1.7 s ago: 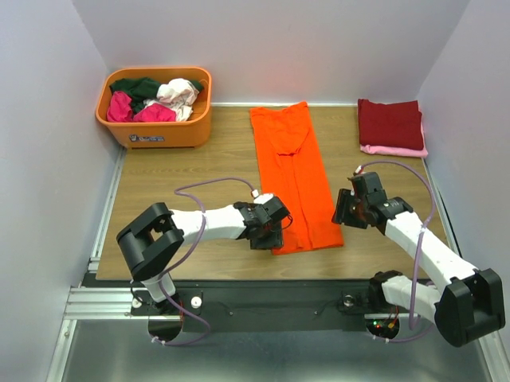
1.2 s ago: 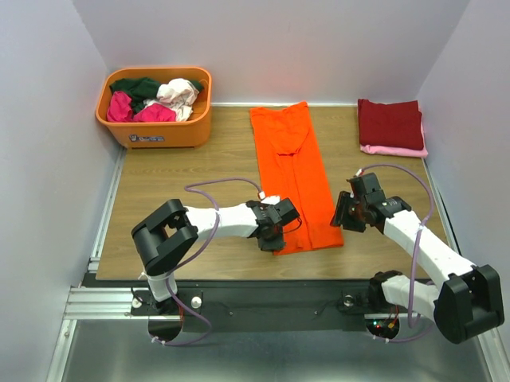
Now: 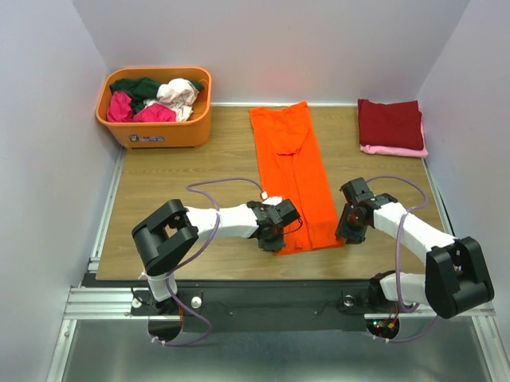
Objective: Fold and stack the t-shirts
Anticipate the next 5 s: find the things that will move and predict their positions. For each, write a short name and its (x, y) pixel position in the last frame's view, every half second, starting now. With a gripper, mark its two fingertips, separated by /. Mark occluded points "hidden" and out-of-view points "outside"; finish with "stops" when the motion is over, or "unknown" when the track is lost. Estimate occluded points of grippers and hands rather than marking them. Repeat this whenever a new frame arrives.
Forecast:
orange t-shirt: (294, 179) (294, 179) (292, 185) (289, 186) (287, 172) (287, 165) stops
robot's left gripper: (276, 251)/(276, 251) (276, 251)/(276, 251) (271, 255)/(271, 255) (260, 261)/(260, 261) (255, 200)/(255, 200) (254, 169)/(254, 169) (254, 163)/(254, 163) (253, 159)/(253, 159) (238, 163)/(257, 163) (258, 171)/(271, 172) (262, 195)/(266, 196)
robot's right gripper: (338, 239)/(346, 242) (339, 242)/(344, 244) (340, 248)/(340, 248) (333, 246)/(333, 246) (324, 201)/(324, 201) (324, 170)/(324, 170) (321, 169)/(321, 169) (320, 166)/(320, 166) (317, 165)/(329, 165) (307, 152)/(328, 146) (304, 169)/(323, 161)

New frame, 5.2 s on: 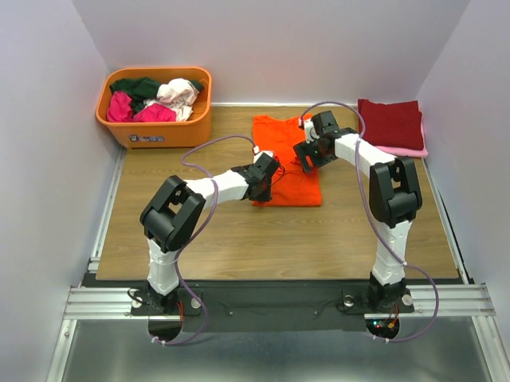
orange t-shirt: (286, 162) (286, 162) (286, 162) (284, 163) (283, 165) (283, 166) (281, 168) stops
robot's left gripper: (262, 198)/(266, 199) (262, 198)/(266, 199) (263, 199)/(267, 200) (262, 201)/(266, 201) (255, 200)/(266, 200) (261, 199)/(261, 199) (252, 208)/(252, 208) (248, 176)/(253, 175) (247, 171)/(248, 171) (241, 176)/(247, 175) (254, 201)/(258, 201)
robot's right gripper: (304, 171)/(321, 163) (299, 173)/(318, 162) (298, 169)/(316, 157) (296, 148)/(316, 137) (297, 151)/(318, 145) (308, 194)/(311, 194) (319, 207)/(321, 208) (305, 169)/(308, 170) (301, 171)/(304, 172) (312, 165)/(315, 167) (300, 197)/(303, 199)

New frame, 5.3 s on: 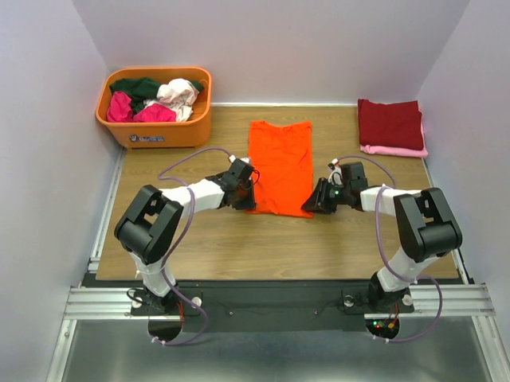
orange t-shirt: (279, 169) (277, 182) (275, 191) (275, 191) (275, 191) (275, 191) (275, 191) (274, 195) (273, 200) (273, 205) (275, 211)
robot's left gripper: (252, 208)/(255, 208) (250, 247)/(256, 247) (235, 245)/(248, 242) (245, 239)/(255, 238) (246, 241)/(252, 241) (252, 241)/(252, 241) (252, 241)/(252, 241) (252, 241)/(252, 241) (251, 241)/(251, 241) (243, 253)/(243, 253) (243, 255)/(243, 255)
robot's right gripper: (302, 208)/(305, 210) (311, 227)/(315, 229) (318, 216)/(336, 222) (321, 220)/(342, 227) (321, 224)/(343, 231) (315, 230)/(330, 233) (310, 227)/(320, 229) (314, 229)/(323, 231) (313, 232)/(314, 232) (314, 243)/(314, 243) (317, 246)/(317, 246)

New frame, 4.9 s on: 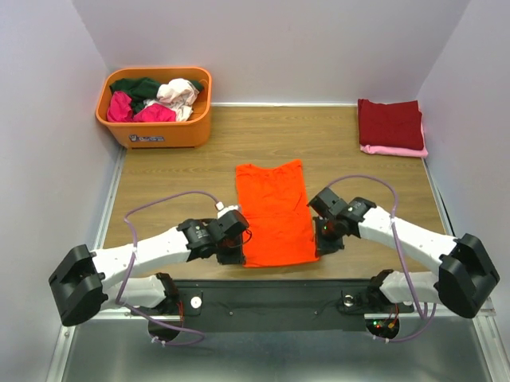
orange t-shirt: (276, 215) (271, 194) (271, 188) (271, 186) (271, 186) (271, 186) (271, 185) (271, 184) (271, 180) (272, 177) (273, 176)
robot's left gripper: (243, 261)/(243, 261) (233, 206)/(233, 206) (234, 183)/(234, 183) (235, 169)/(235, 169) (236, 173)/(236, 173) (234, 169)/(238, 169) (214, 153)/(234, 151) (239, 164)/(246, 163) (230, 153)/(245, 151) (245, 151)/(253, 149) (239, 160)/(247, 158)
robot's right gripper: (318, 254)/(318, 254) (308, 199)/(308, 199) (309, 182)/(309, 182) (309, 169)/(309, 169) (307, 172)/(307, 172) (305, 173)/(307, 173) (305, 152)/(321, 150) (295, 165)/(303, 164) (297, 155)/(305, 155) (282, 145)/(287, 147) (293, 151)/(298, 155)

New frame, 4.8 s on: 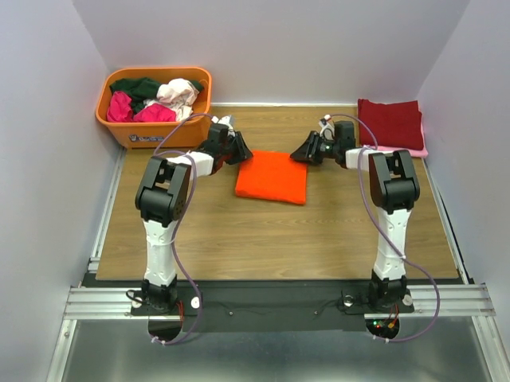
orange t-shirt: (273, 177) (274, 176) (272, 176) (268, 177) (268, 177) (268, 177) (269, 177) (268, 176) (267, 176) (268, 175) (297, 152)
robot's left gripper: (244, 157)/(251, 155) (246, 155)/(253, 153) (246, 191)/(249, 190) (256, 176)/(275, 178) (294, 192)/(309, 202) (299, 193)/(309, 202) (299, 198)/(299, 198) (290, 186)/(290, 186) (293, 188)/(293, 188) (289, 185)/(305, 192) (219, 149)/(244, 150)
robot's right gripper: (291, 156)/(295, 159) (288, 150)/(293, 152) (290, 193)/(294, 195) (314, 168)/(335, 174) (356, 186)/(377, 198) (354, 185)/(375, 198) (343, 182)/(362, 196) (315, 175)/(325, 191) (279, 168)/(286, 181) (277, 178)/(277, 178) (307, 145)/(307, 145)

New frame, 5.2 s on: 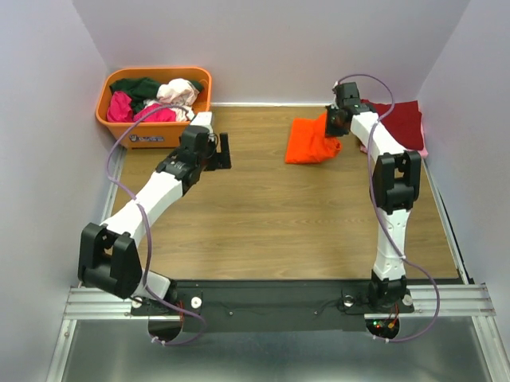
orange t-shirt: (312, 141) (349, 131) (360, 127) (364, 122) (373, 116) (381, 117) (384, 120) stops
robot's left gripper: (204, 159)/(229, 158) (206, 175)/(230, 175) (209, 180)/(232, 180) (210, 181)/(233, 181) (211, 182)/(233, 182) (214, 186)/(236, 187) (216, 189)/(238, 190) (216, 180)/(239, 181) (166, 146)/(196, 141) (117, 198)/(141, 189) (114, 205)/(135, 194)
robot's right gripper: (326, 135)/(326, 135) (362, 120)/(362, 120) (379, 117)/(379, 117) (381, 106)/(381, 106) (387, 102)/(387, 102) (400, 108)/(401, 107) (397, 113)/(401, 111) (397, 112)/(418, 111) (439, 100)/(476, 116) (438, 179)/(475, 191) (421, 181)/(457, 189)

